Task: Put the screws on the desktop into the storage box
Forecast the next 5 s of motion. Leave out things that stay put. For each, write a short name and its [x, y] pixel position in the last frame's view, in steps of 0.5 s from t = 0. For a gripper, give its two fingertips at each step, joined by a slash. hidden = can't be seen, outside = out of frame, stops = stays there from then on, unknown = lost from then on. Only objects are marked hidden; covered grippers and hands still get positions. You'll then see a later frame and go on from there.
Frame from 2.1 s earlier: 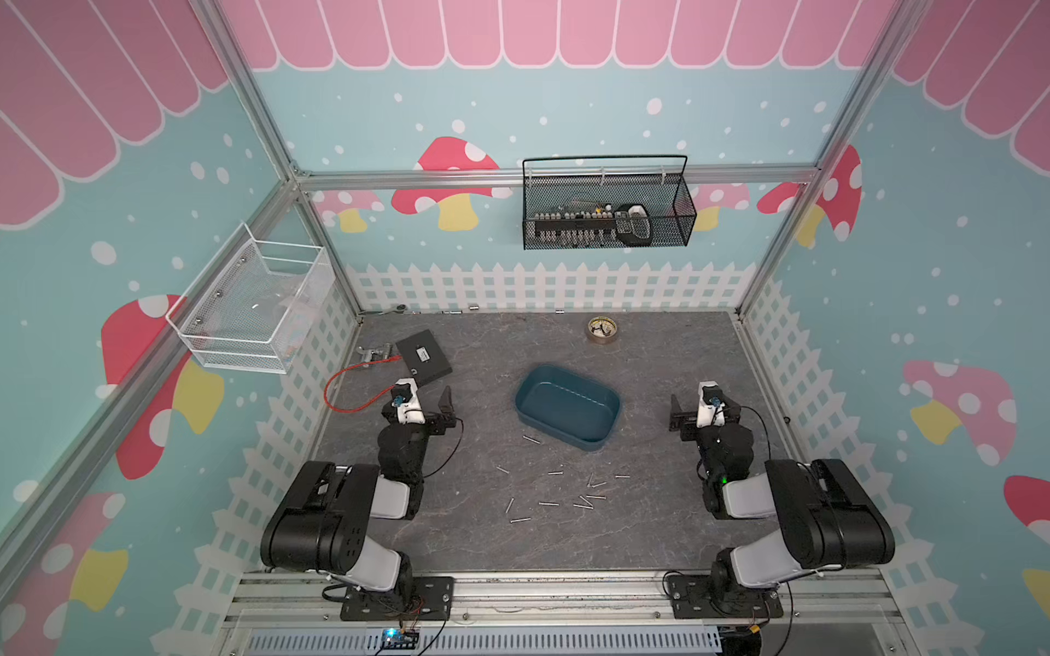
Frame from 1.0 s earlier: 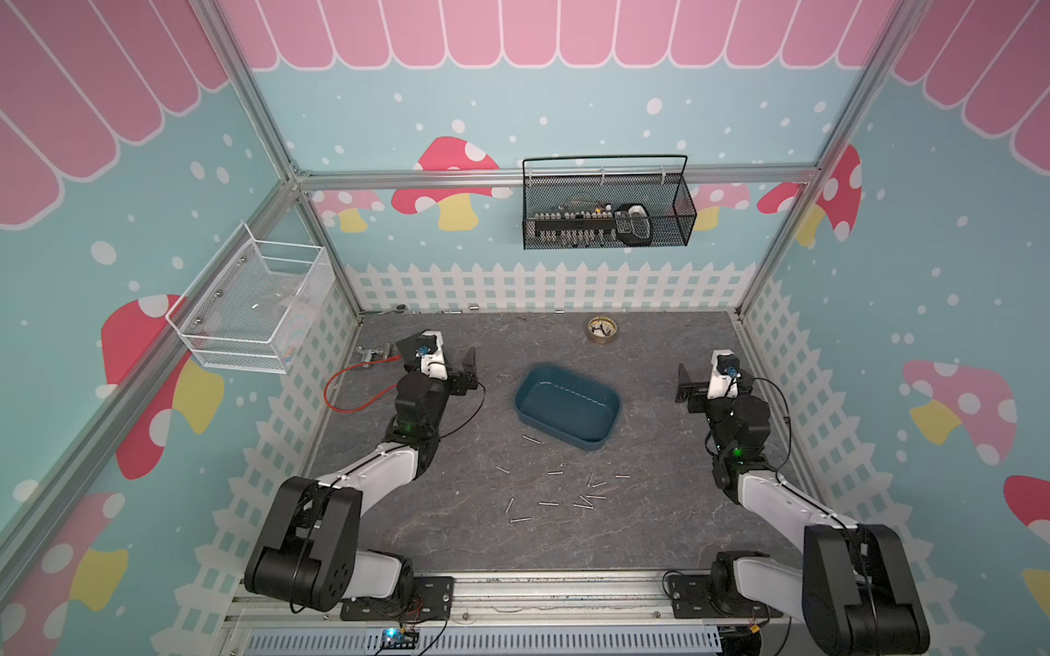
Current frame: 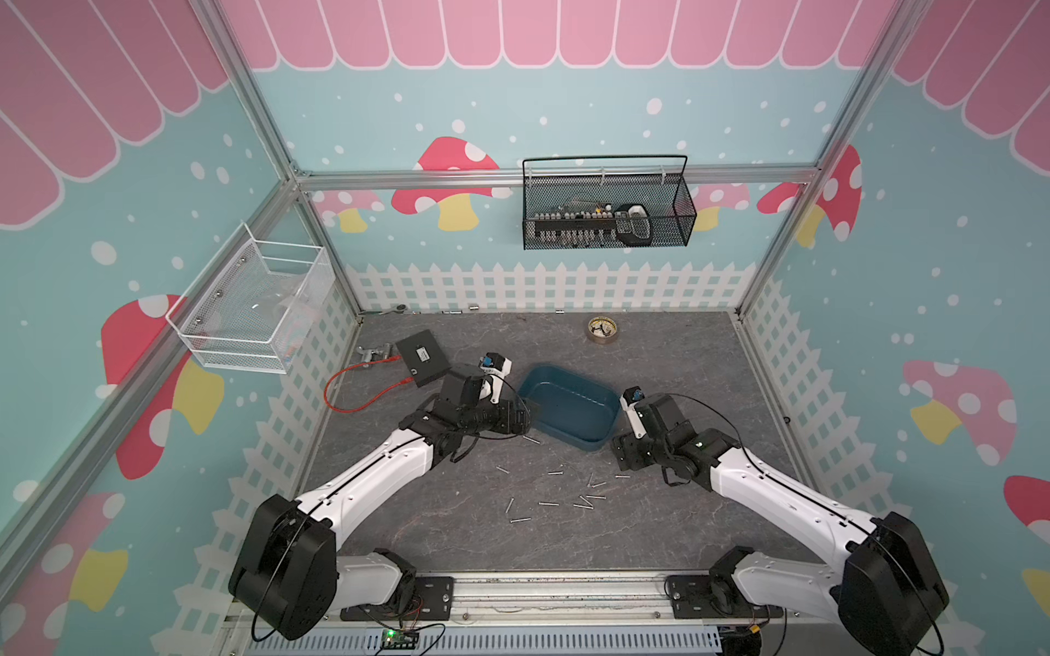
robot's left gripper: [505, 403]/[540, 409] [494, 418]/[524, 419] [488, 430]/[518, 429] stops
robot's right gripper: [612, 447]/[645, 436] [610, 473]/[638, 461] [614, 482]/[637, 471] [615, 484]/[637, 475] [613, 481]/[633, 473] [608, 478]/[624, 471] [607, 484]/[623, 478] [612, 490]/[630, 483] [618, 489]/[630, 485] stops

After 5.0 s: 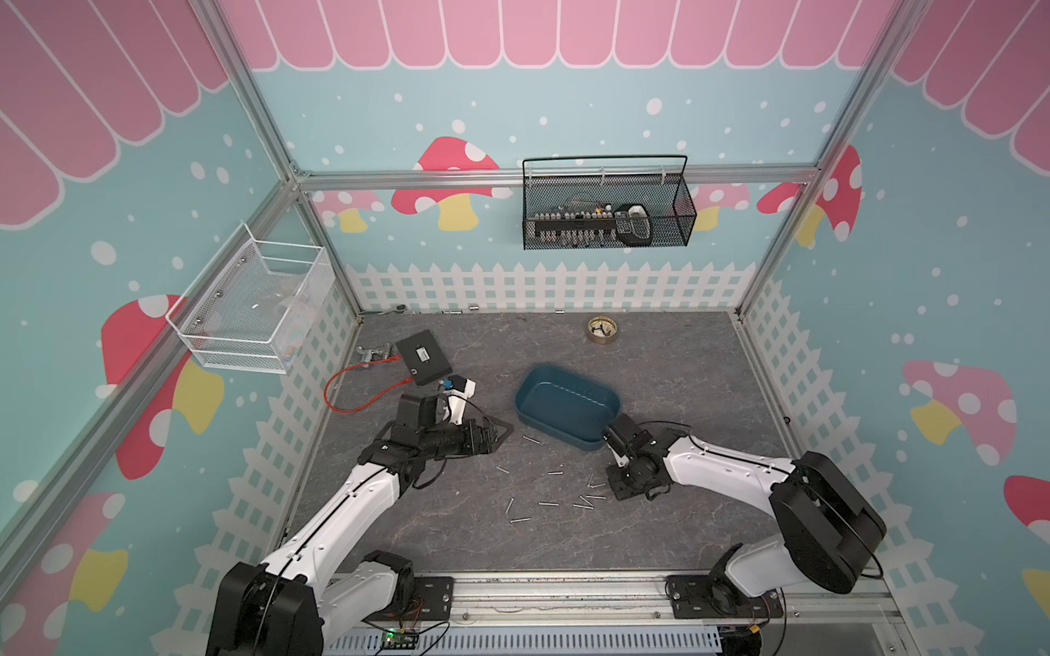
robot's left gripper: [483, 430]/[512, 429] [483, 431]/[512, 429] [483, 431]/[512, 429] [480, 430]/[510, 427] [479, 430]/[510, 427] [479, 433]/[509, 429] [482, 434]/[517, 429] [482, 461]/[517, 454] [484, 470]/[512, 466] [490, 472]/[511, 468] [496, 472]/[510, 468]
robot's right gripper: [622, 487]/[625, 486] [627, 465]/[629, 465] [611, 412]/[613, 411] [598, 401]/[601, 400] [589, 401]/[604, 394] [583, 401]/[619, 387] [591, 420]/[623, 404] [589, 444]/[615, 423] stops

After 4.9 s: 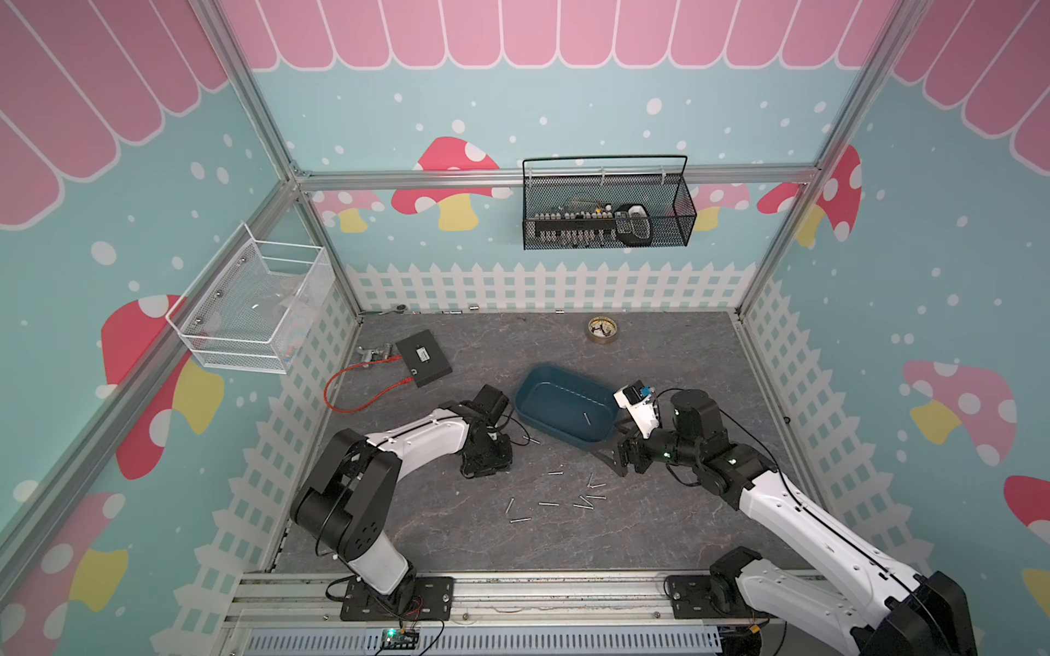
silver screw: [502, 471] [502, 471] [507, 468] [509, 466] [514, 458] [528, 444] [550, 420] [551, 413] [561, 415] [570, 416] [574, 417]
robot's left gripper: [495, 472]/[509, 468] [502, 468]/[510, 465] [509, 461]/[514, 460] [505, 458]/[510, 458] [503, 457]/[505, 457] [529, 439]/[531, 439] [550, 413]/[552, 413] [549, 406]/[556, 405] [524, 405]/[556, 400] [507, 409]/[543, 407] [491, 444]/[525, 444]
robot's right gripper: [591, 448]/[613, 426] [591, 448]/[614, 426] [591, 447]/[615, 425] [591, 447]/[615, 425] [592, 446]/[615, 424] [593, 445]/[617, 423] [594, 443]/[619, 422] [595, 442]/[620, 421] [594, 443]/[619, 424] [583, 450]/[610, 428] [567, 477]/[590, 451]

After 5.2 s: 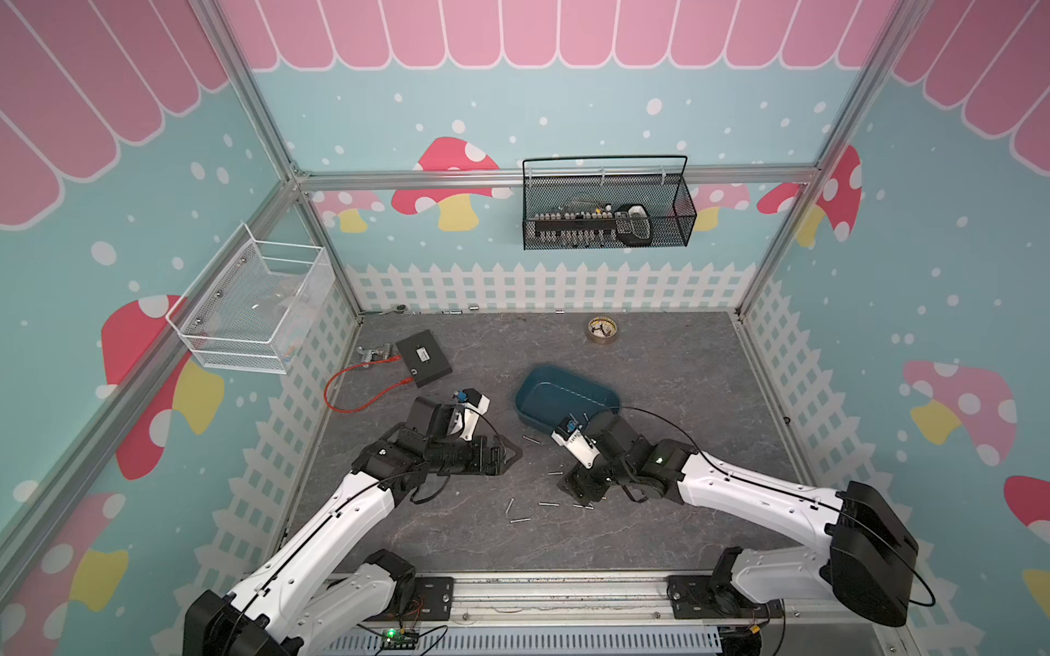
silver screw: [551, 503] hidden hidden hidden hidden hidden hidden hidden hidden hidden [576, 430]
robot's right gripper: [560, 485]/[581, 458] [551, 498]/[568, 472] [545, 507]/[558, 484] [544, 510]/[553, 493] [544, 508]/[551, 496] [543, 508]/[548, 499] [544, 506]/[547, 502] [549, 504]/[550, 501] [563, 464]/[564, 462] [584, 424]/[586, 423] [579, 414]/[586, 409]

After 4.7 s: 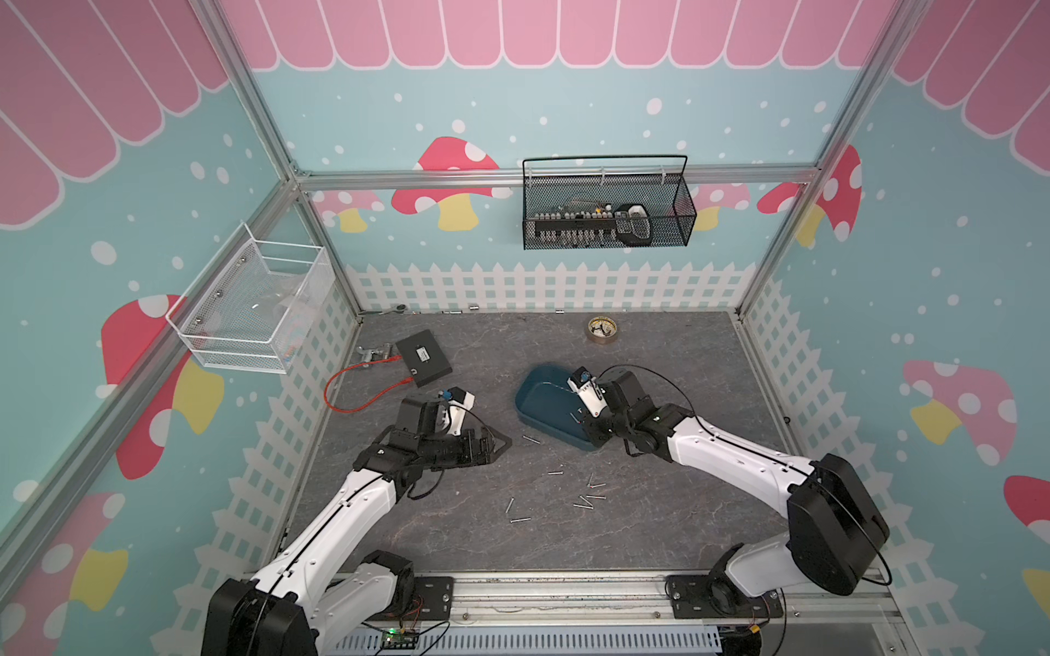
robot's left gripper: [481, 448]/[510, 443] [488, 449]/[517, 446] [516, 455]/[548, 461] [547, 465]/[580, 478] [554, 471]/[576, 483] [553, 467]/[568, 477] [551, 470]/[564, 480] [554, 475]/[562, 481] [560, 482]/[563, 485] [566, 483]/[567, 484] [570, 450]/[571, 451]
robot's right gripper: [582, 416]/[584, 414] [576, 415]/[593, 401] [577, 428]/[608, 405] [595, 452]/[625, 432] [605, 468]/[636, 451] stops

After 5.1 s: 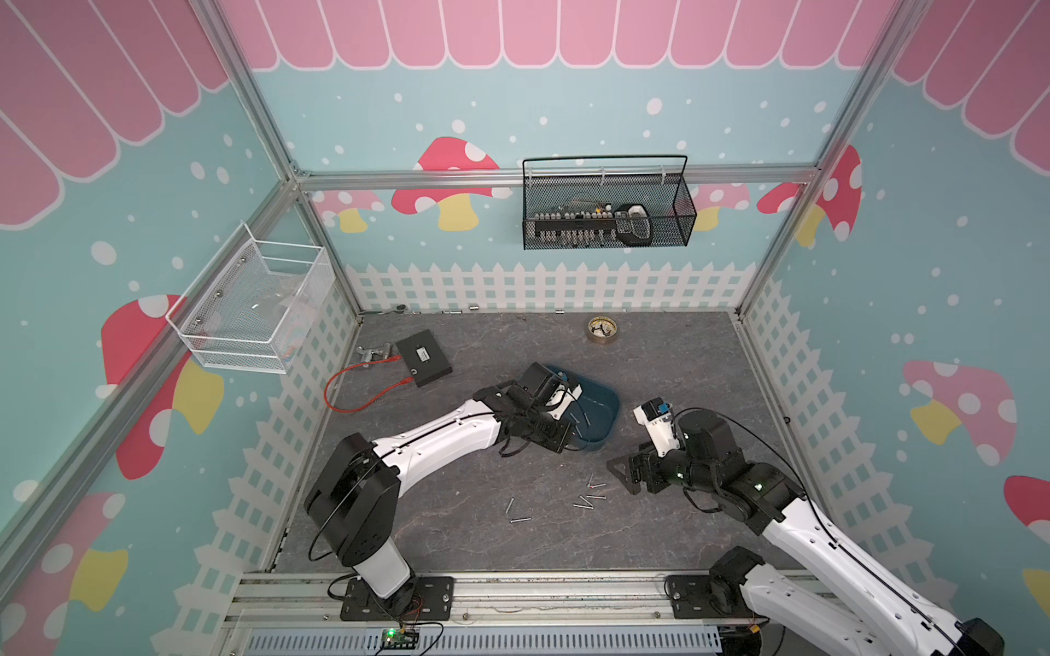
robot's left gripper: [571, 440]/[572, 440] [575, 414]/[578, 415] [549, 401]/[578, 406] [527, 417]/[561, 426] [511, 455]/[543, 461] stops
robot's right gripper: [608, 464]/[640, 449] [608, 464]/[640, 449] [608, 464]/[640, 450] [603, 471]/[635, 455] [589, 490]/[615, 471] [585, 503]/[597, 491] [578, 509]/[586, 499] [579, 509]/[585, 502] [579, 510]/[584, 504] [580, 509]/[583, 506] [574, 490]/[576, 488]

